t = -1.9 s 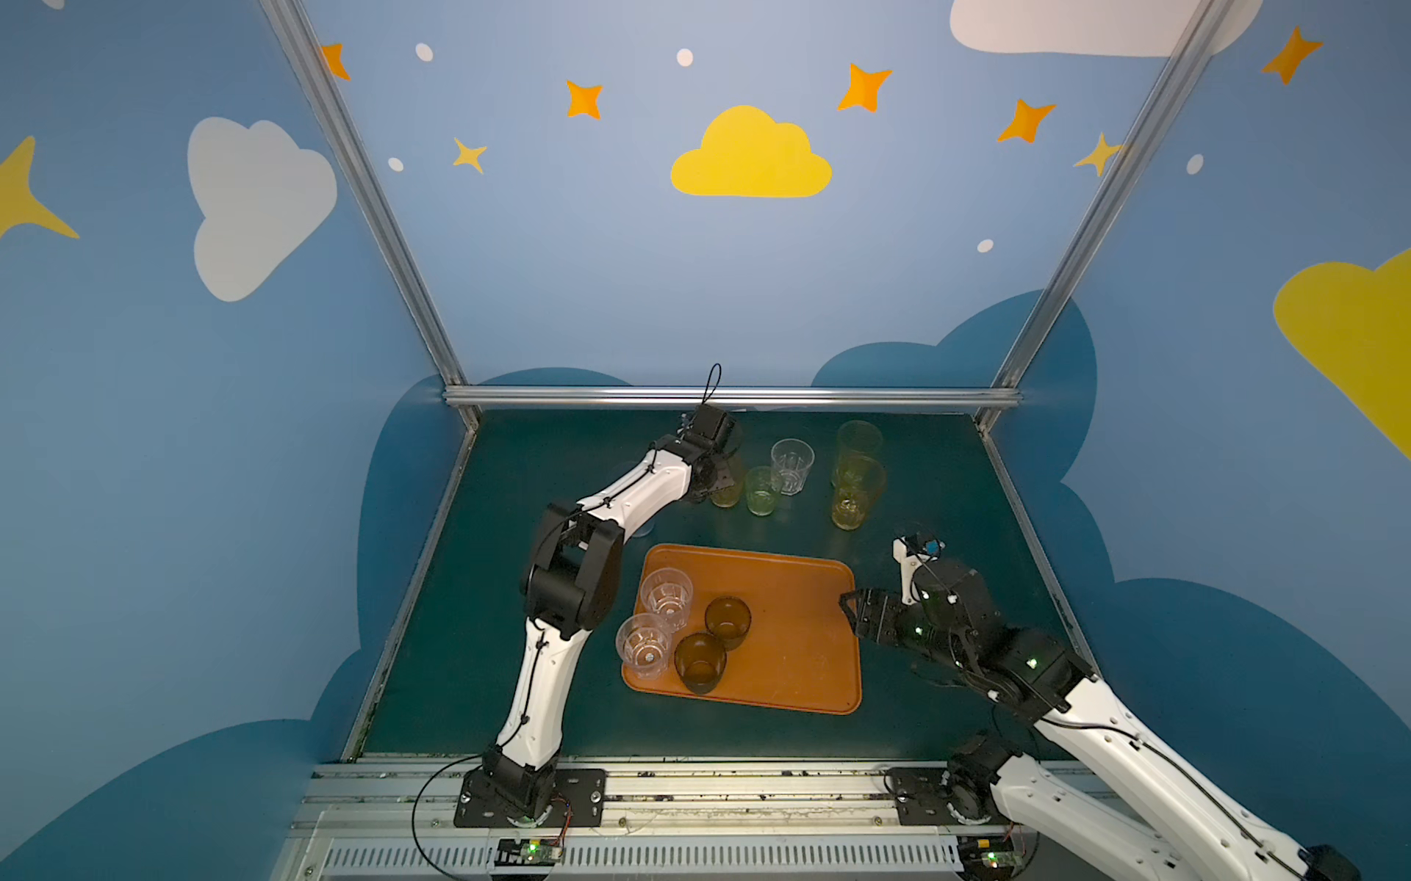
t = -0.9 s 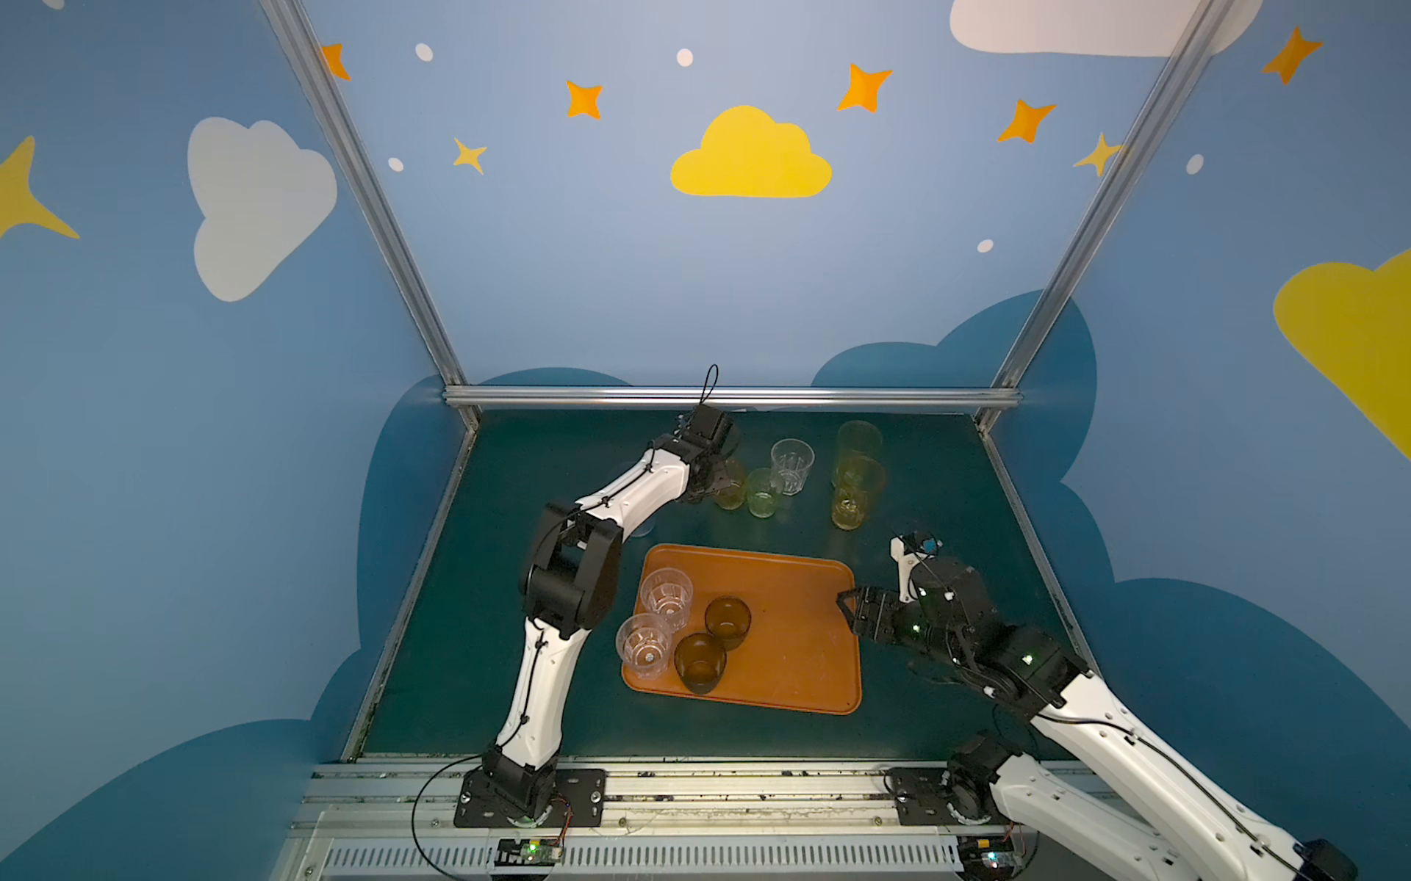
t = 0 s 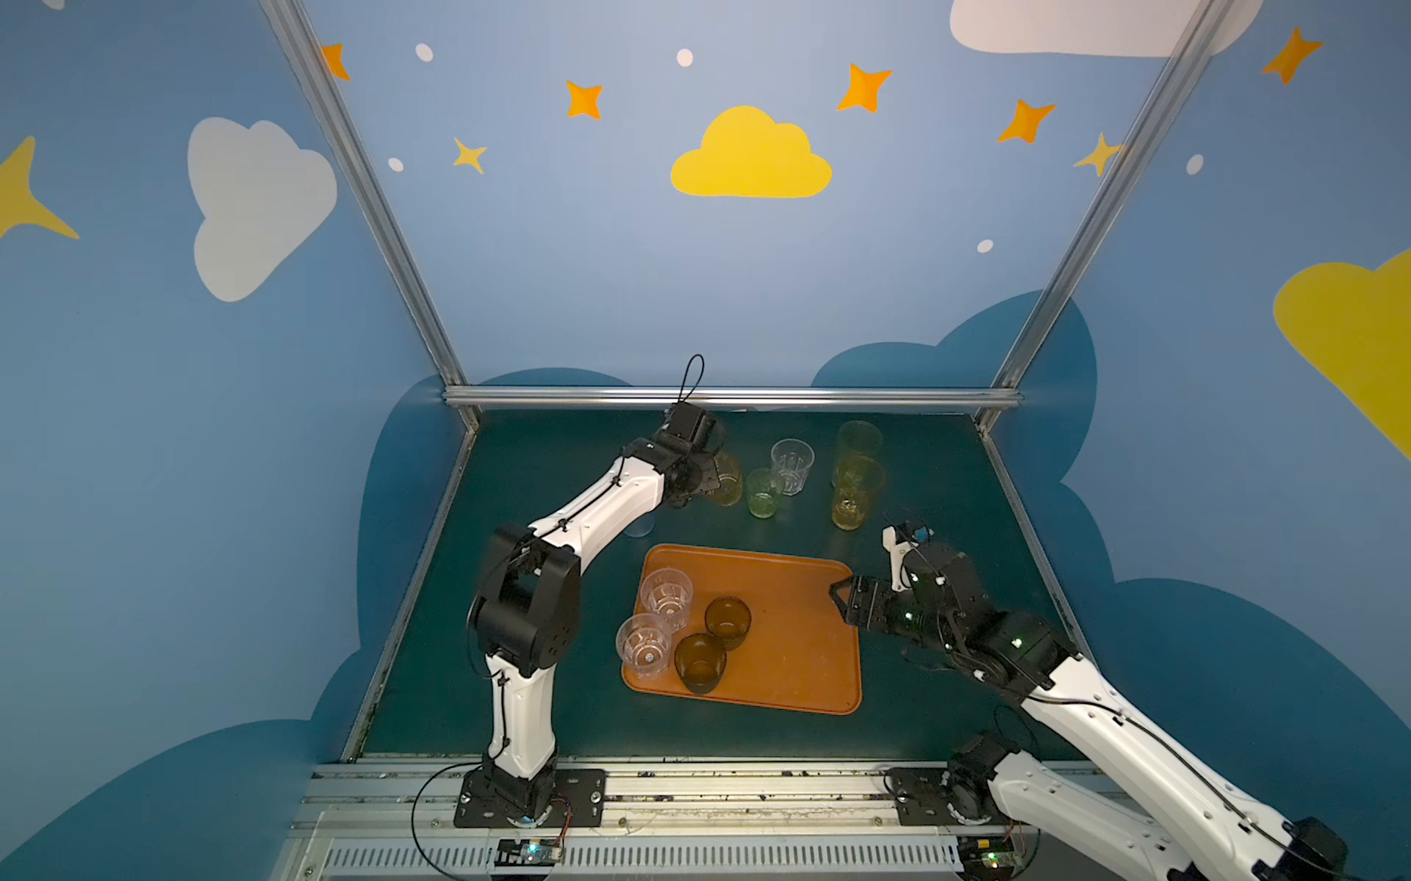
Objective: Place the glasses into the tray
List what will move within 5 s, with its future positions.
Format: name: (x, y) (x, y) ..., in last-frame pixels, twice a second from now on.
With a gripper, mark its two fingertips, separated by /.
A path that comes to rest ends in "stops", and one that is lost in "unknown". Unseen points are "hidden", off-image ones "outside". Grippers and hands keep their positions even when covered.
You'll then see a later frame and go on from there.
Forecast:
short yellow glass: (721, 480) (712, 485) (717, 491) (741, 537) (760, 582) (766, 617) (767, 638) (768, 646) (763, 655) stops
robot's left gripper: (696, 475)/(696, 475) (685, 480)/(686, 480) (691, 489)/(692, 489) (704, 516)/(704, 516) (738, 572)/(739, 572) (748, 605)/(749, 605) (748, 623)/(749, 623) (749, 631)/(749, 632) (743, 639)/(743, 639) stops
robot's right gripper: (833, 587)/(873, 594) (820, 579)/(859, 587) (808, 579)/(845, 587) (813, 565)/(848, 574) (839, 567)/(872, 578) (849, 572)/(882, 584) stops

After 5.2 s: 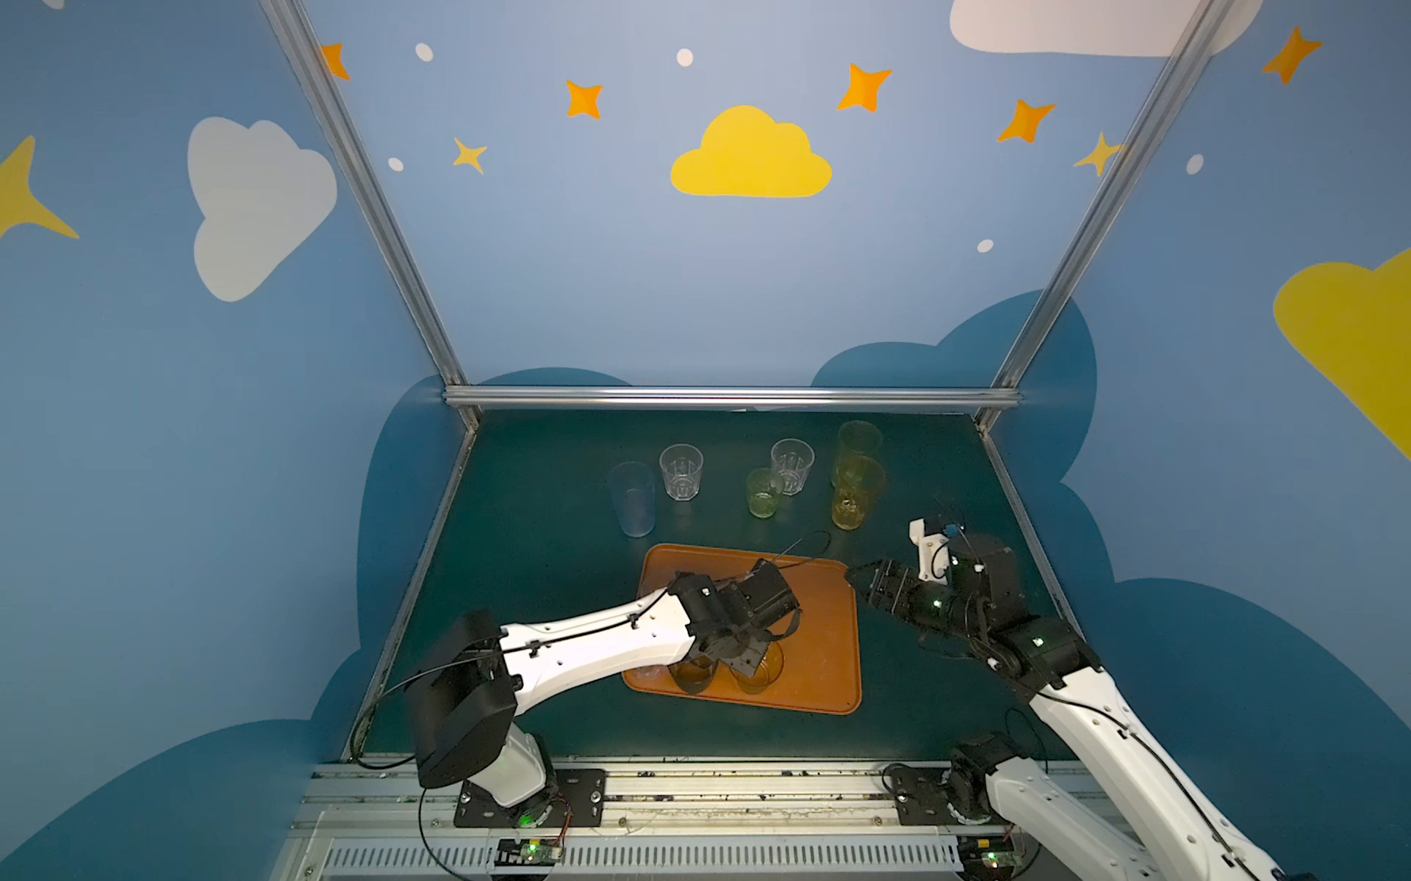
robot's left gripper: (735, 635)/(750, 645) (719, 606)/(764, 635) (693, 562)/(750, 585) (637, 551)/(695, 555) (643, 550)/(698, 557) (653, 561)/(706, 567) (658, 564)/(710, 569) stops
robot's right gripper: (849, 572)/(880, 588) (846, 574)/(877, 590) (836, 569)/(865, 589) (788, 524)/(817, 543) (749, 474)/(774, 486) (743, 479)/(760, 482) (742, 483)/(755, 482) (741, 486)/(753, 485) stops

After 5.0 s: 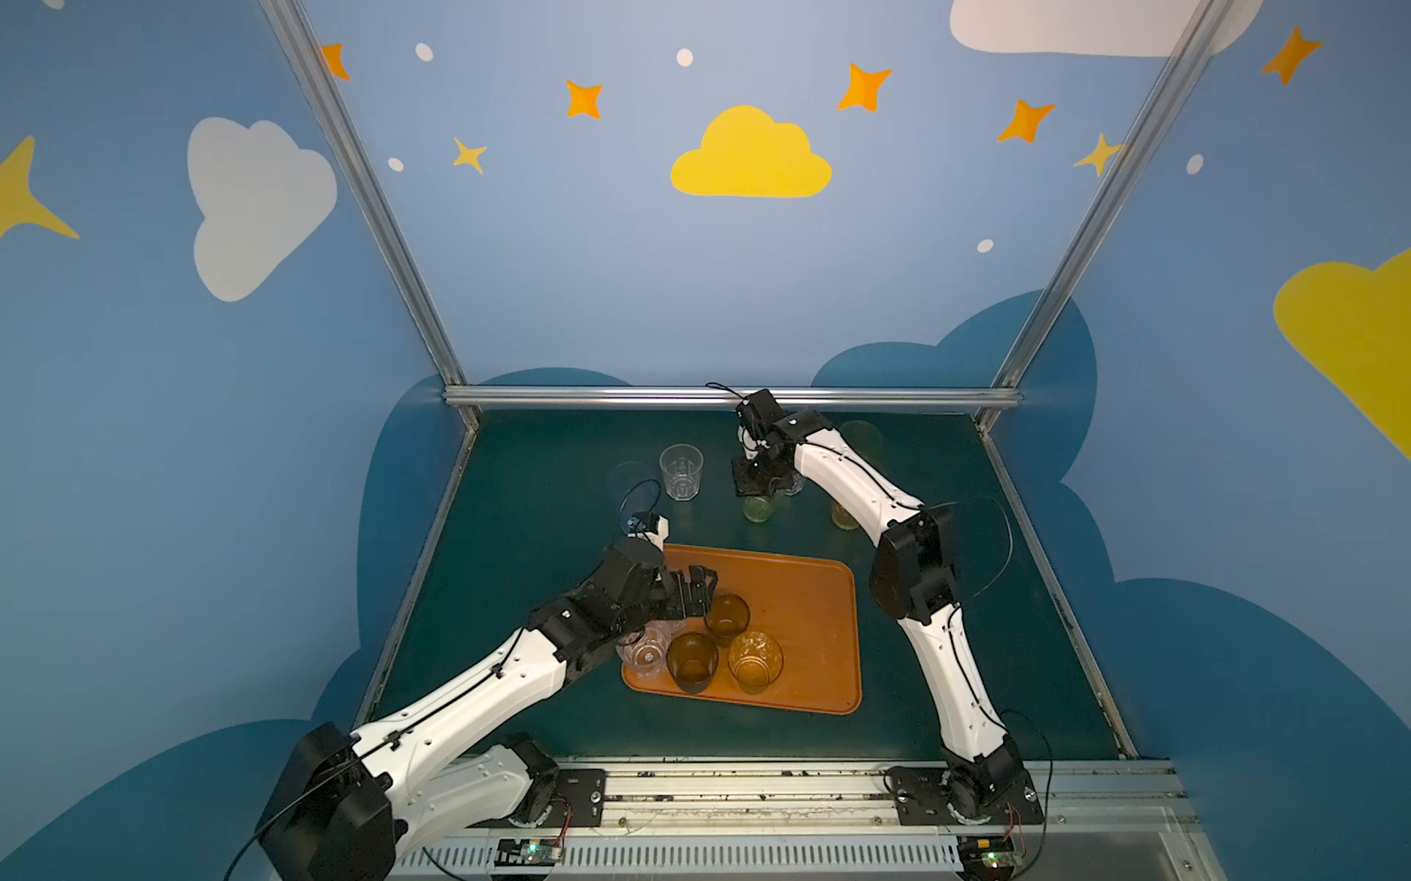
short green glass: (756, 498) (752, 489) (764, 486) (785, 502) (803, 525) (804, 544) (800, 563) (793, 582) (780, 602) (774, 612) (776, 615)
robot's left gripper: (664, 574)/(715, 577) (659, 571)/(711, 573) (643, 568)/(696, 567) (643, 569)/(696, 568) (640, 567)/(693, 565) (641, 566)/(694, 564) (643, 569)/(695, 566) (640, 570)/(692, 566) (641, 581)/(692, 578) (635, 579)/(686, 575) (629, 575)/(681, 570)
robot's right gripper: (744, 490)/(744, 490) (742, 482)/(742, 482) (752, 481)/(752, 481) (775, 491)/(775, 491) (794, 523)/(794, 523) (797, 539)/(797, 539) (791, 560)/(791, 560) (783, 581)/(783, 581) (766, 598)/(766, 598) (755, 611)/(755, 611) (750, 620)/(750, 620)

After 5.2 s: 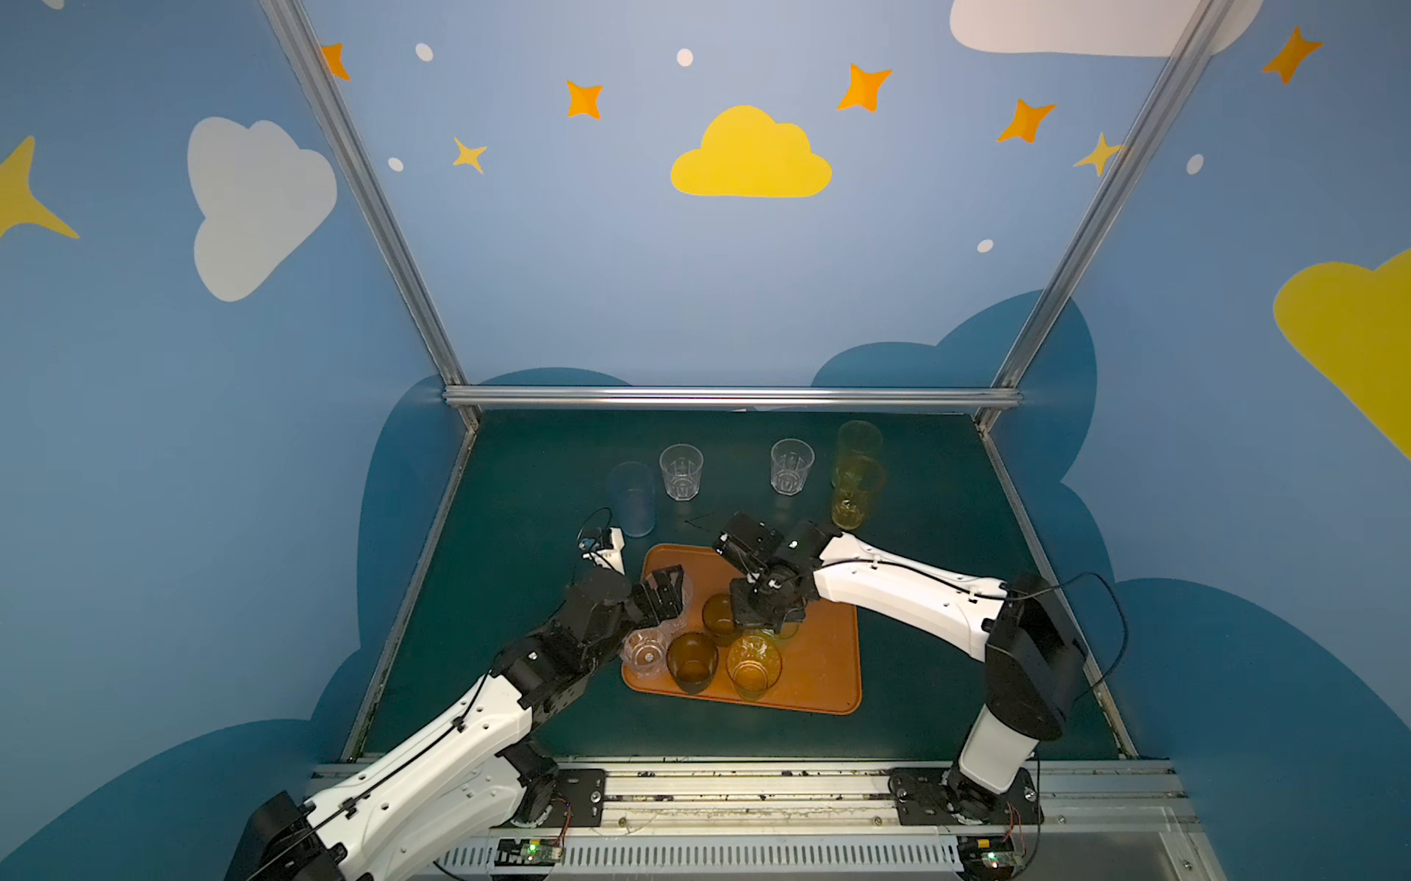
robot's left gripper: (629, 575)/(681, 570) (630, 576)/(681, 571) (629, 578)/(681, 573) (645, 547)/(699, 541) (662, 520)/(714, 513) (676, 465)/(726, 462) (699, 454)/(733, 455) (689, 455)/(713, 456) (692, 457)/(711, 458) stops
robot's right gripper: (751, 621)/(751, 621) (743, 615)/(760, 613) (737, 601)/(784, 598) (761, 576)/(806, 578) (783, 550)/(824, 556) (801, 560)/(837, 567) stops

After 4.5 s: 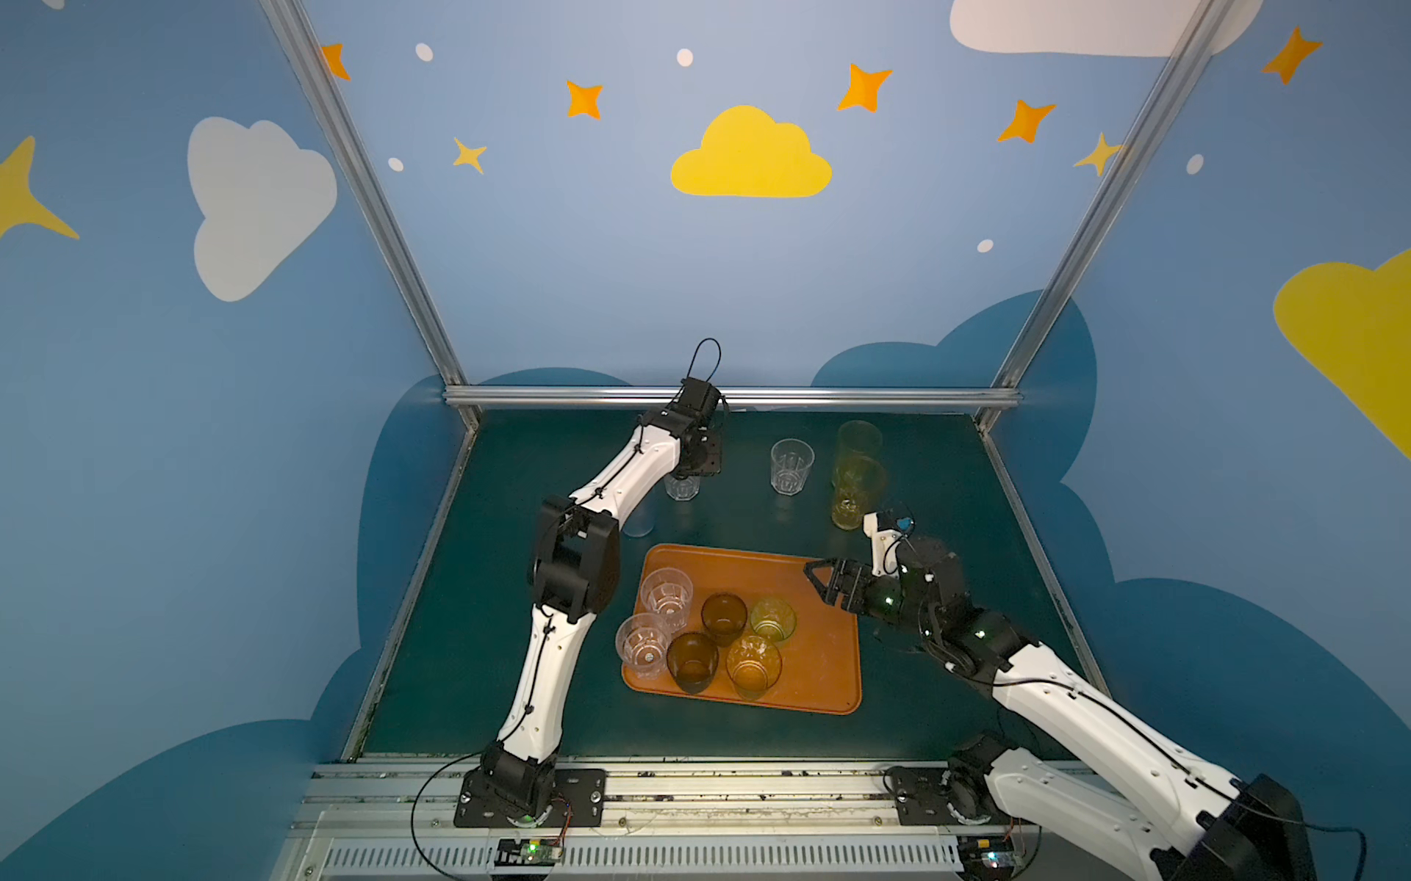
clear faceted glass: (681, 471) (681, 475) (681, 478) (683, 478) (692, 482) (697, 485) (702, 488) (721, 496) (739, 507) (760, 522) (789, 555)
robot's left gripper: (693, 460)/(706, 461) (697, 465)/(704, 465) (700, 463)/(701, 463) (702, 464)/(702, 464) (708, 468)/(708, 468) (713, 471)/(713, 471) (716, 477)/(716, 477) (734, 485)/(734, 485) (752, 494)/(752, 494) (770, 509)/(770, 509) (802, 544)/(802, 544)
robot's right gripper: (808, 566)/(840, 574) (808, 567)/(841, 575) (809, 566)/(842, 575) (813, 563)/(845, 572) (818, 563)/(849, 574) (821, 569)/(852, 583) (822, 569)/(852, 585) (823, 567)/(852, 587) (835, 559)/(861, 582) (839, 557)/(861, 581) (852, 569)/(872, 592)

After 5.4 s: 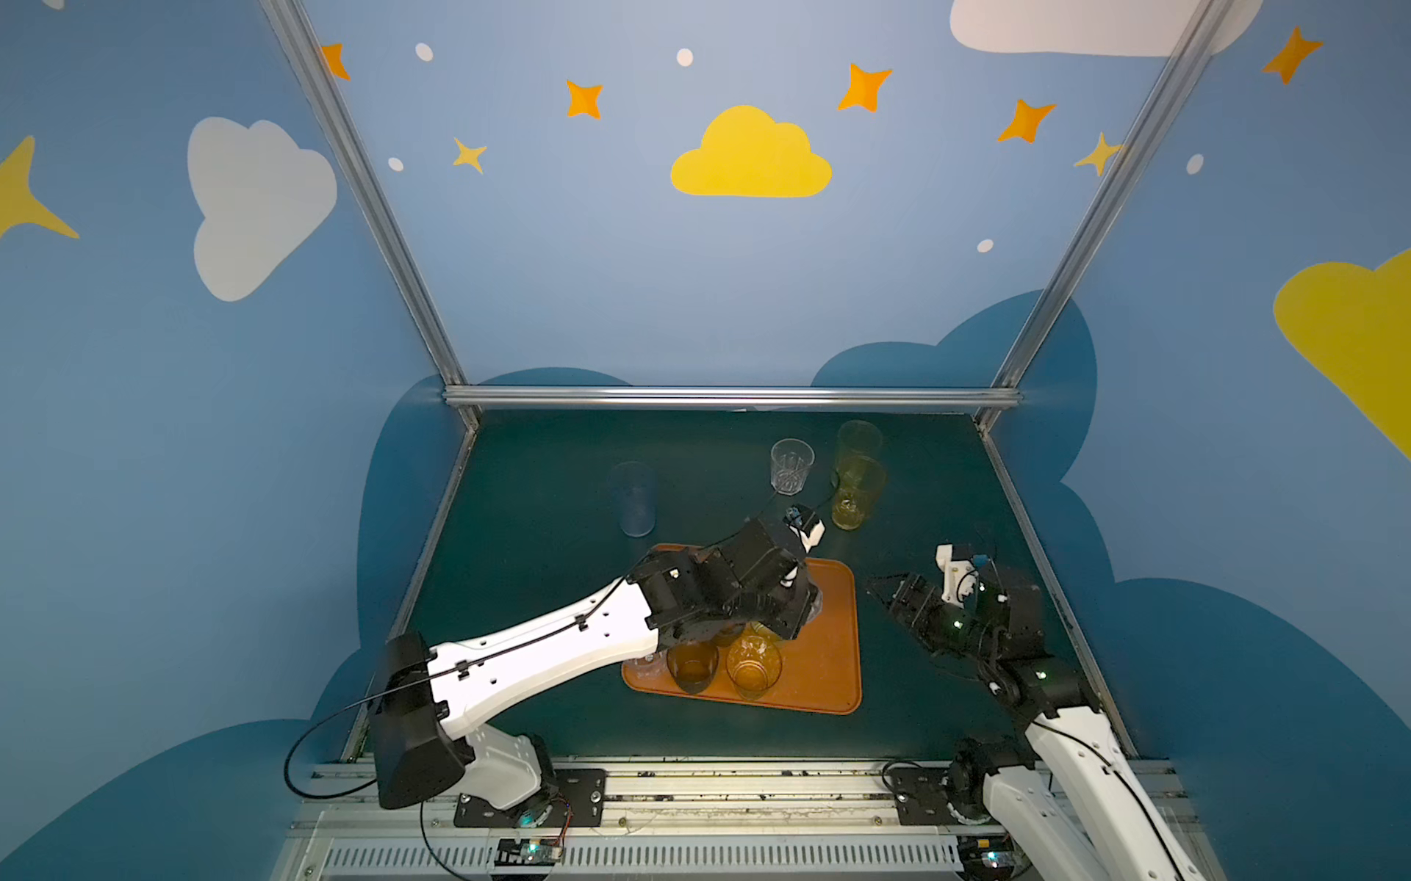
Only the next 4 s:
clear faceted glass: (798, 597) (803, 620) (806, 640) (806, 656) (812, 674) stops
robot's left gripper: (809, 592)/(810, 592) (817, 613)/(817, 613) (819, 632)/(819, 632) (822, 653)/(823, 653) (829, 677)/(829, 678) (830, 687)/(831, 687) (834, 682)/(834, 682) (828, 673)/(843, 694) (824, 637)/(857, 684)

